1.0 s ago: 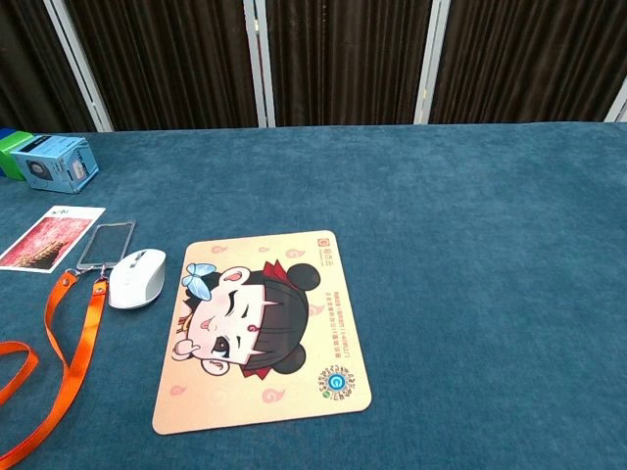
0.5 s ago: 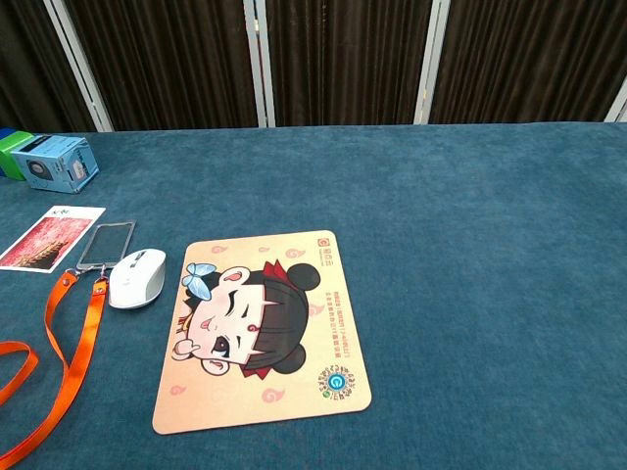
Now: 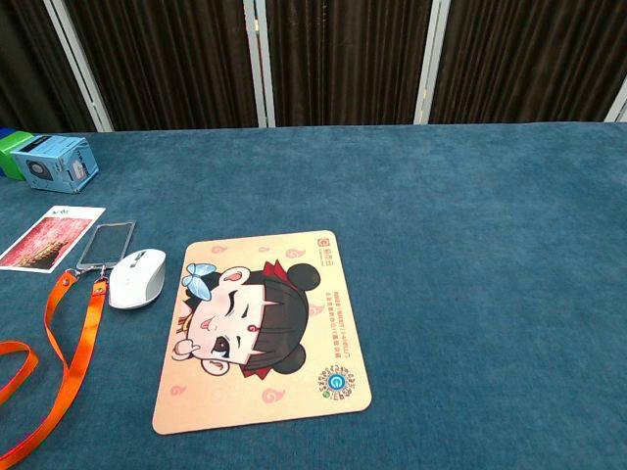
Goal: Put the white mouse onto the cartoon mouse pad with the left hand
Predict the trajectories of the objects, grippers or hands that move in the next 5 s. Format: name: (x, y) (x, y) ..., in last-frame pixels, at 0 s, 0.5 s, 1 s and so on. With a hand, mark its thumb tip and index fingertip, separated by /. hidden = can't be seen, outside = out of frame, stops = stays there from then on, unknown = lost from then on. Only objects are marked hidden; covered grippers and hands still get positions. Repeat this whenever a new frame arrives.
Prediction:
white computer mouse: (137, 279) (137, 279) (137, 279) (137, 279) (137, 279) (144, 279) (182, 278) (237, 294) (261, 305) (265, 303) (265, 303)
left robot hand: outside (0, 227)/(96, 192) (53, 260)/(148, 228) (87, 275)/(175, 247) (104, 284)/(178, 260) (115, 288)/(177, 267) (154, 286)/(212, 265) (208, 299)/(266, 279) (230, 307)/(303, 284) (215, 290)/(320, 251) (136, 208)/(233, 136)

